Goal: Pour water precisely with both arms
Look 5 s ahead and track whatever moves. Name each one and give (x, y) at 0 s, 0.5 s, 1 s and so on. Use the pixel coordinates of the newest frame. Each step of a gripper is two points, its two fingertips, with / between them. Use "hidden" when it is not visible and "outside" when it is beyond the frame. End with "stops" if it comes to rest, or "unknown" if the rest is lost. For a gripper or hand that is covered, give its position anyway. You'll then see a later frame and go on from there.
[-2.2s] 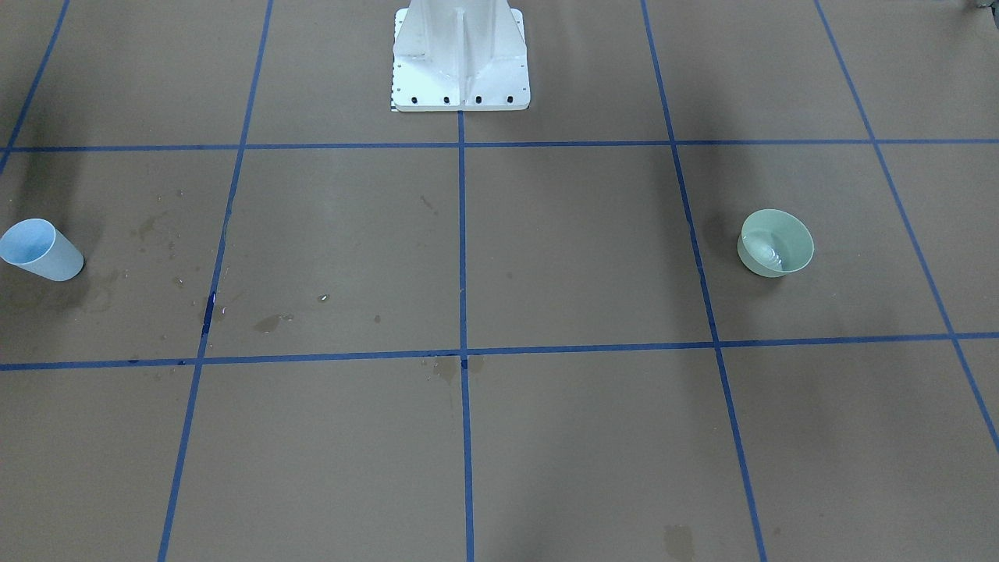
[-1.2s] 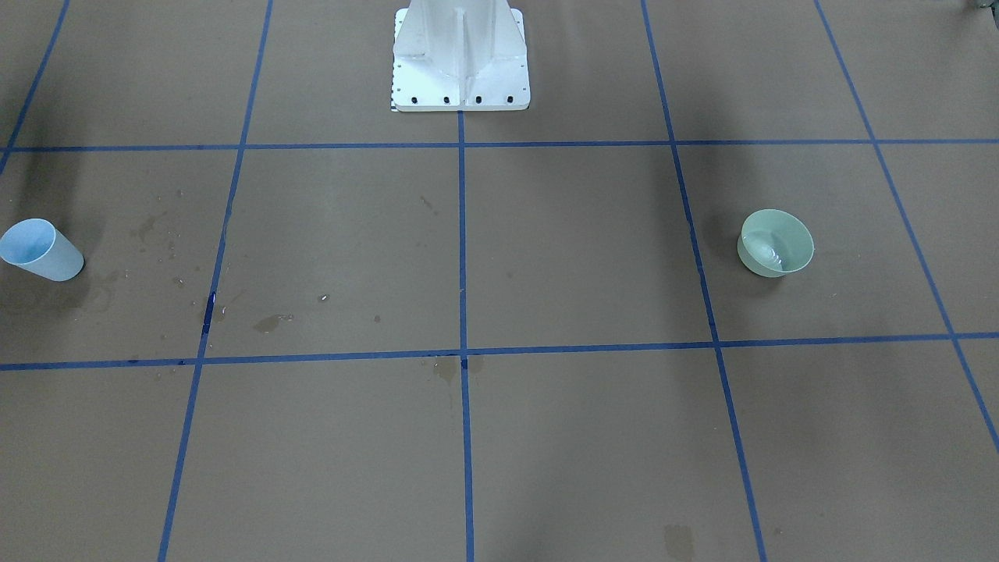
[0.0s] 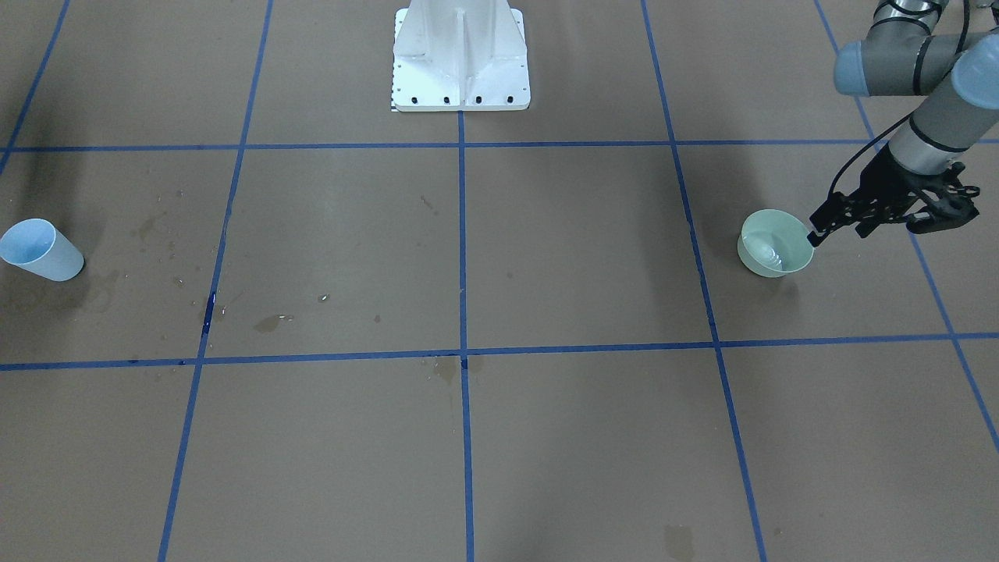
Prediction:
pale green bowl: (776, 244) (776, 244) (772, 241) (759, 236) (706, 240) (631, 251) (520, 273) (463, 284) stops
robot's left gripper: (856, 234)/(811, 242) (823, 238)/(779, 246) (806, 237)/(769, 243) (780, 234)/(779, 234) (762, 226)/(760, 226) (634, 238)/(633, 239) (508, 261)/(507, 262) (495, 273)/(487, 276) (510, 262)/(474, 275) (562, 233)/(508, 254) (583, 220)/(529, 241)

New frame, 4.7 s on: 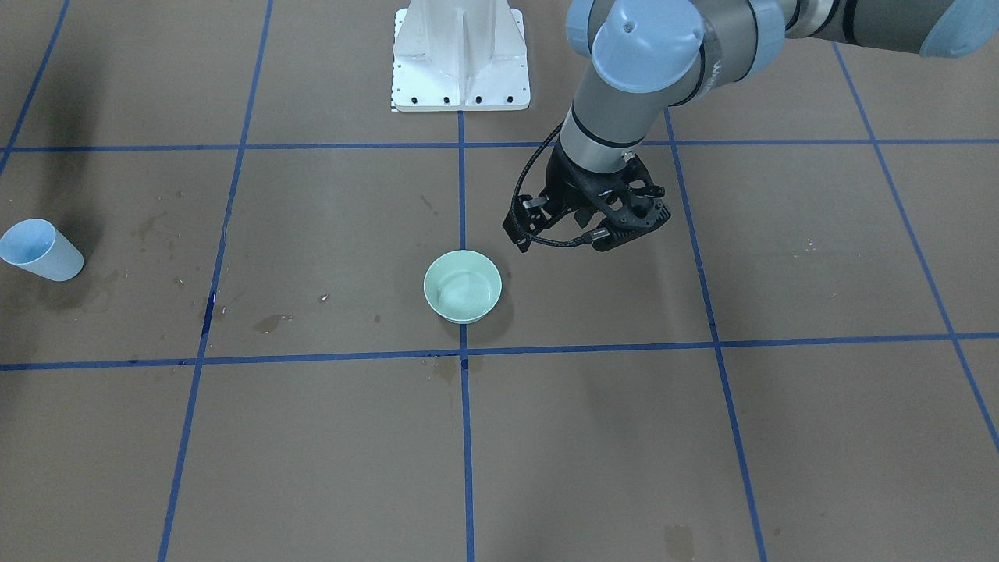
robot's left gripper: (577, 223)/(523, 245) (584, 220)/(530, 241) (590, 224)/(536, 246) (591, 225)/(538, 247) (594, 225)/(540, 248) (603, 226)/(551, 249) stops
robot's right gripper: outside outside (7, 197)/outside (54, 204)/outside (52, 216)/outside (70, 216)/(11, 205) (92, 225)/(34, 212) (89, 233)/(32, 219) (94, 242)/(37, 228) (93, 244)/(36, 230) (86, 248)/(29, 232)

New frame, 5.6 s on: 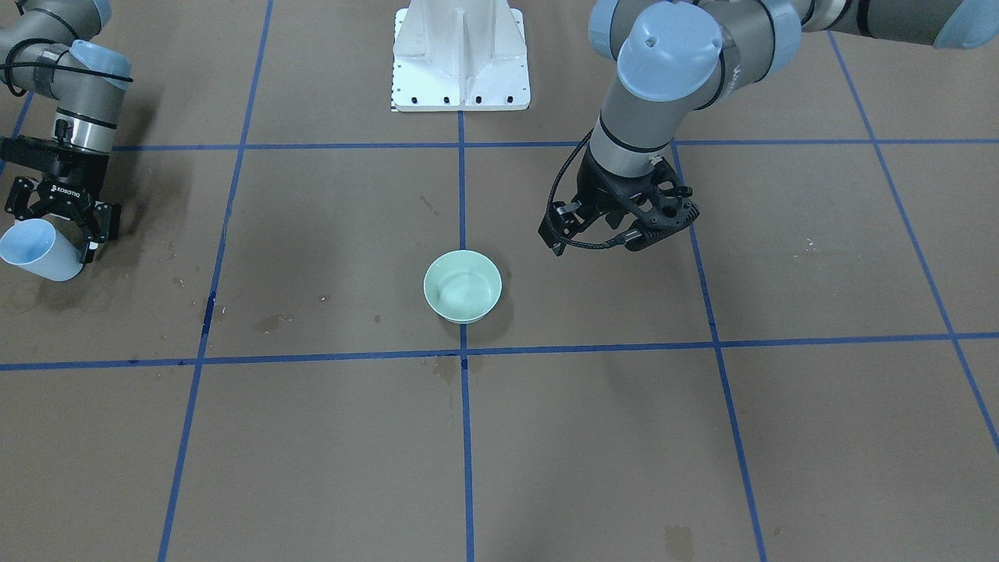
light blue cup: (42, 250) (38, 250) (33, 251) (26, 260) (17, 270) (19, 281) (95, 293) (167, 281) (239, 269) (302, 259) (349, 253)
robot's left gripper: (609, 225)/(558, 248) (610, 225)/(559, 248) (613, 226)/(562, 249) (612, 225)/(562, 249) (612, 225)/(562, 249) (612, 225)/(561, 248) (612, 224)/(561, 248) (615, 226)/(563, 249) (648, 226)/(594, 244) (714, 234)/(657, 247) (769, 244)/(709, 256)
robot's right gripper: (82, 262)/(25, 246) (71, 267)/(13, 249) (60, 270)/(2, 251) (51, 277)/(6, 263) (27, 285)/outside (43, 298)/outside (139, 304)/(82, 319) (243, 297)/(195, 322) (297, 269)/(259, 300) (340, 251)/(307, 284) (392, 238)/(366, 272)

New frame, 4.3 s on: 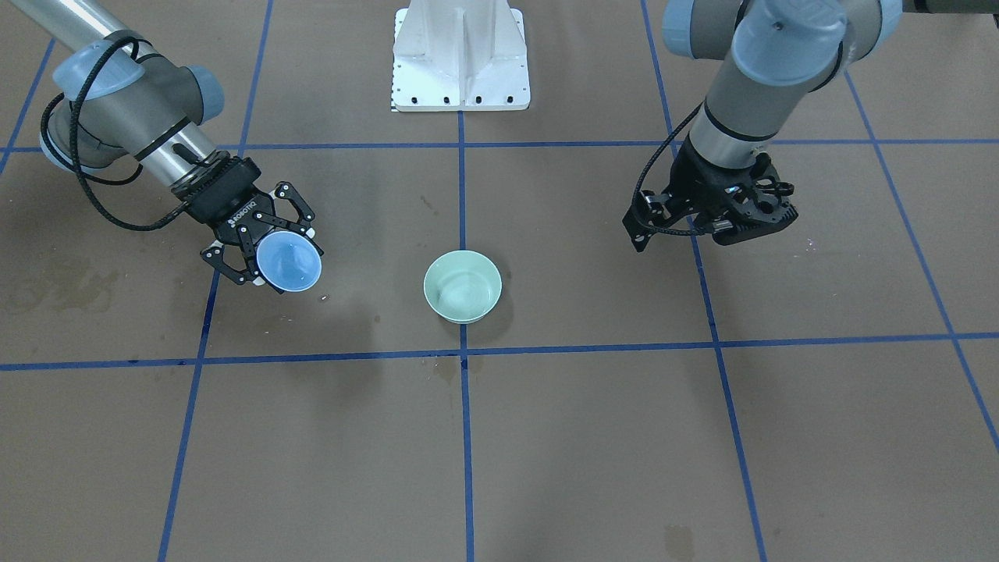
light blue cup: (287, 261) (334, 255) (381, 249) (416, 244) (425, 241) (428, 242) (428, 243) (428, 241) (428, 239) (347, 247) (253, 256)
robot's left gripper: (694, 230)/(638, 244) (751, 241)/(692, 253) (796, 248)/(735, 259) (808, 251)/(746, 262) (814, 253)/(752, 264) (818, 255)/(756, 266) (834, 255)/(771, 266) stops
robot's right gripper: (323, 255)/(289, 288) (374, 242)/(347, 275) (415, 235)/(391, 268) (423, 236)/(402, 269) (427, 232)/(408, 264) (427, 232)/(409, 263) (426, 236)/(410, 267) (422, 232)/(408, 263) (430, 230)/(414, 261) (433, 227)/(409, 256) (374, 240)/(331, 262)

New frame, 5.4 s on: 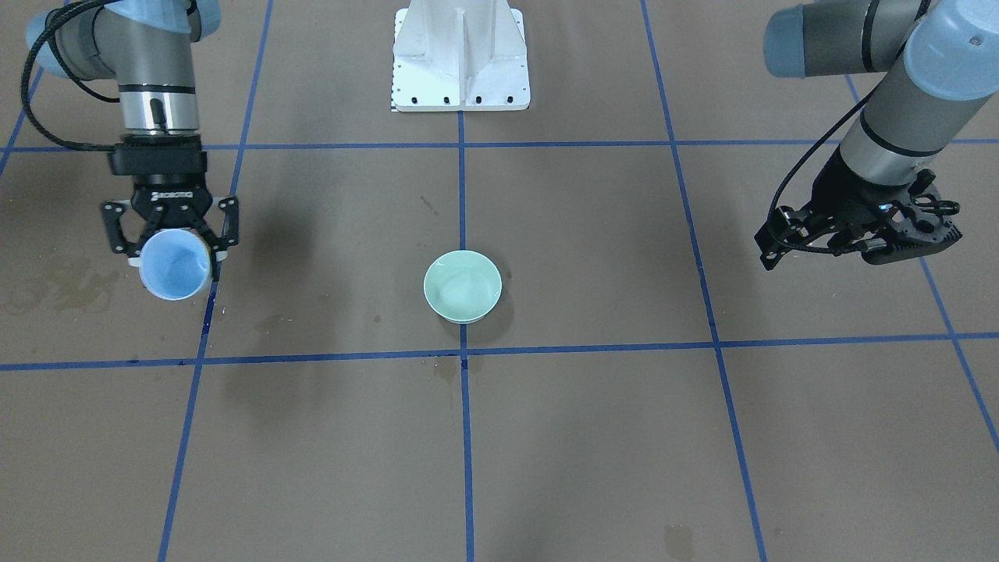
light blue cup: (175, 264) (84, 289) (4, 311) (12, 303) (20, 294) stops
robot's right gripper: (216, 280)/(158, 285) (69, 321)/(14, 308) (8, 333)/outside (25, 324)/outside (40, 313)/outside (50, 308)/(4, 296) (46, 304)/outside (44, 302)/outside (44, 296)/outside (40, 284)/outside (35, 269)/outside

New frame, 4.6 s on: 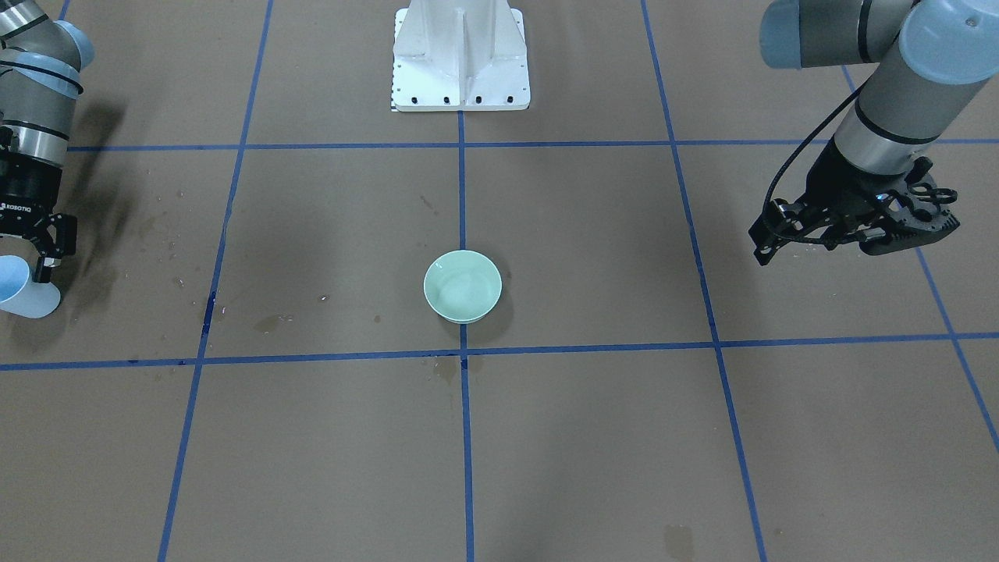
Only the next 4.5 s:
pale green bowl: (462, 286) (462, 286) (462, 286) (462, 286) (462, 286) (462, 286) (462, 286) (462, 286) (460, 279) (497, 272)
robot's left gripper: (822, 246)/(761, 258) (821, 245)/(760, 258) (782, 243)/(721, 253) (683, 237)/(625, 244) (597, 250)/(544, 254) (535, 268)/(482, 273) (521, 268)/(473, 273) (504, 273)/(482, 276) (491, 273)/(490, 273) (520, 264)/(518, 264)
robot's right gripper: (39, 282)/outside (36, 266)/outside (3, 267)/outside outside outside outside outside outside outside outside

